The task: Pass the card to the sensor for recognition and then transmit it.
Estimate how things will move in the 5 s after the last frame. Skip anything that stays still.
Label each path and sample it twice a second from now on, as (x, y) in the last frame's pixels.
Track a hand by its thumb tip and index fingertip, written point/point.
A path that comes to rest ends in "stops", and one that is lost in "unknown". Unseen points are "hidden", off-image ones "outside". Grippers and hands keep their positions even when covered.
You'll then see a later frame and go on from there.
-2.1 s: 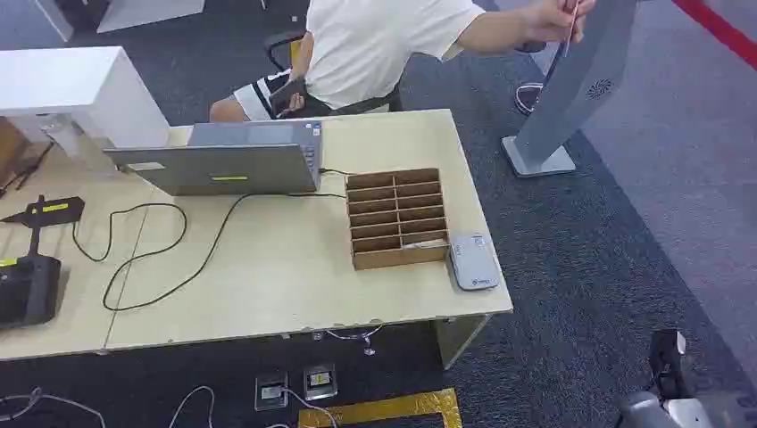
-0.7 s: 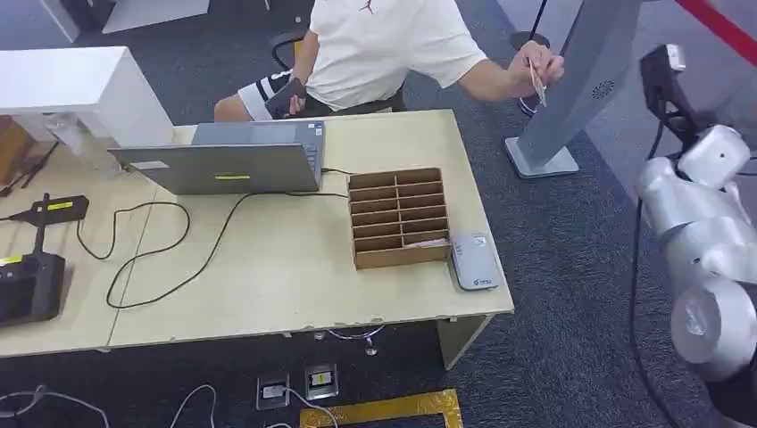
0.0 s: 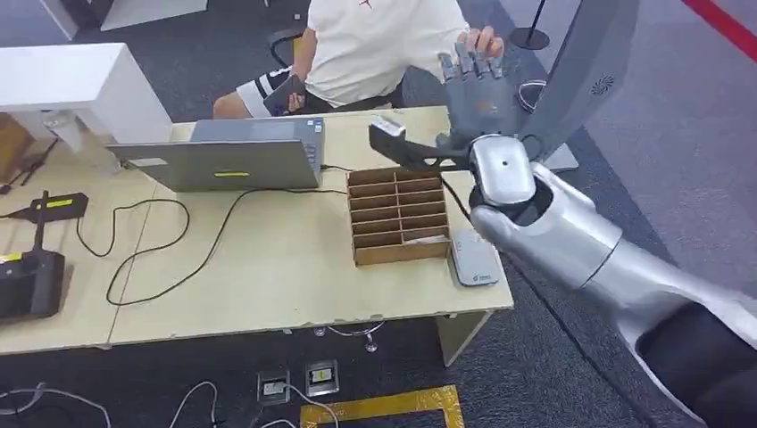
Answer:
robot hand: (442, 109)/(444, 54) (405, 138)/(393, 91) (408, 129)/(395, 92) (422, 130)/(415, 113) (439, 145)/(436, 131) (463, 168)/(465, 151) (487, 192)/(494, 171) (488, 209)/(495, 192) (488, 226)/(496, 212) (485, 234)/(492, 220) (482, 242)/(489, 228)
human hand on the right: (461, 63)/(467, 50) (401, 142)/(406, 163) (396, 156)/(408, 157) (411, 150)/(422, 156) (394, 141)/(403, 146) (363, 121)/(368, 128) (331, 100)/(332, 110) stops

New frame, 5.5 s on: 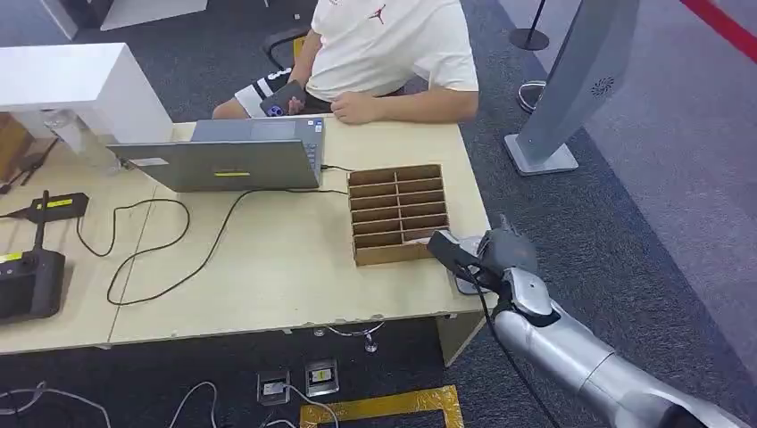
robot hand: (479, 249)/(486, 236) (484, 209)/(492, 192) (485, 166)/(493, 146) (466, 125)/(475, 104) (445, 115)/(454, 86) (452, 123)/(467, 68) (446, 155)/(458, 95) (430, 202)/(434, 153) (414, 249)/(410, 210) (424, 247)/(421, 209) (429, 247)/(426, 209)
human hand on the right: (332, 100)/(334, 110) (332, 100)/(333, 110) (359, 107)/(361, 115) (457, 131)/(469, 133) (426, 130)/(436, 133) (406, 139)/(414, 145) (398, 145)/(405, 151) (397, 148)/(405, 154) (396, 151)/(405, 157) (395, 154)/(402, 160) (394, 155)/(398, 162)

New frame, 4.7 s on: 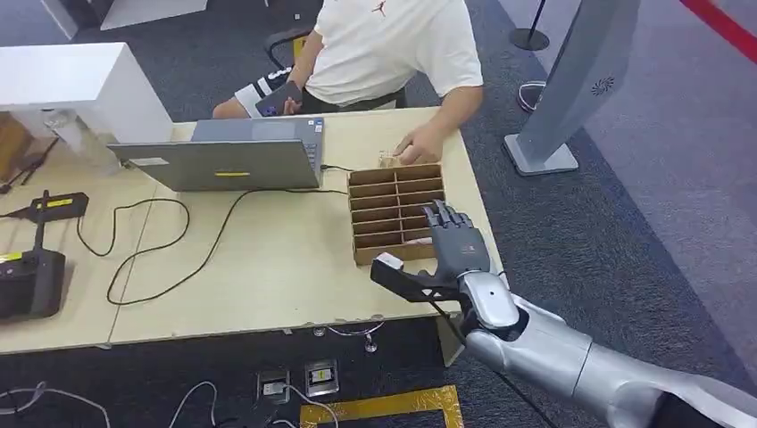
robot hand: (428, 246)/(425, 208) (429, 247)/(427, 210) (426, 247)/(422, 215) (428, 246)/(425, 219) (430, 244)/(427, 223) (432, 242)/(429, 227) (433, 242)/(431, 226) (426, 242)/(430, 217) (421, 240)/(437, 183) (415, 239)/(435, 189) (416, 240)/(437, 191)

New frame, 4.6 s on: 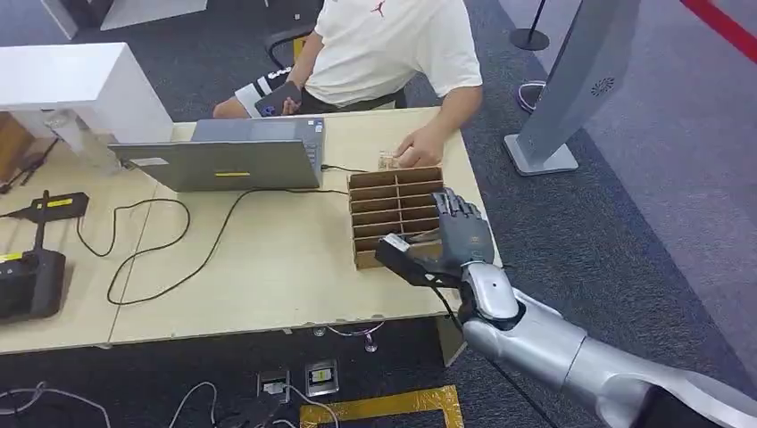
robot hand: (414, 239)/(434, 193) (416, 240)/(438, 190) (423, 239)/(440, 199) (430, 238)/(442, 208) (436, 238)/(444, 218) (431, 242)/(437, 222) (429, 242)/(438, 210) (427, 241)/(443, 187) (426, 227)/(448, 157) (416, 231)/(427, 169) (409, 240)/(414, 191)

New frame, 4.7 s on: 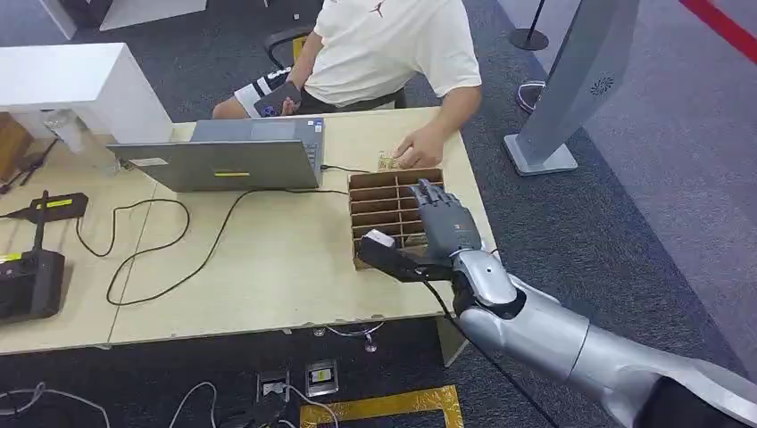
white card: (426, 241) (426, 241) (426, 241) (426, 241) (426, 241) (426, 241) (426, 241) (427, 241) (428, 225) (431, 185) (434, 144)
robot hand: (409, 240)/(412, 187) (409, 240)/(415, 193) (409, 240)/(418, 200) (417, 241)/(424, 213) (414, 241)/(418, 216) (411, 241)/(411, 208) (412, 243)/(411, 216) (413, 244)/(414, 230) (418, 226)/(419, 211) (426, 186)/(430, 167) (435, 145)/(441, 122)
human hand on the right: (395, 155)/(395, 163) (395, 155)/(396, 163) (395, 155)/(397, 163) (395, 155)/(397, 163) (395, 155)/(397, 163) (395, 155)/(397, 163) (395, 155)/(396, 163) (396, 155)/(397, 164) (401, 152)/(405, 160) (414, 144)/(421, 151) (427, 136)/(438, 141)

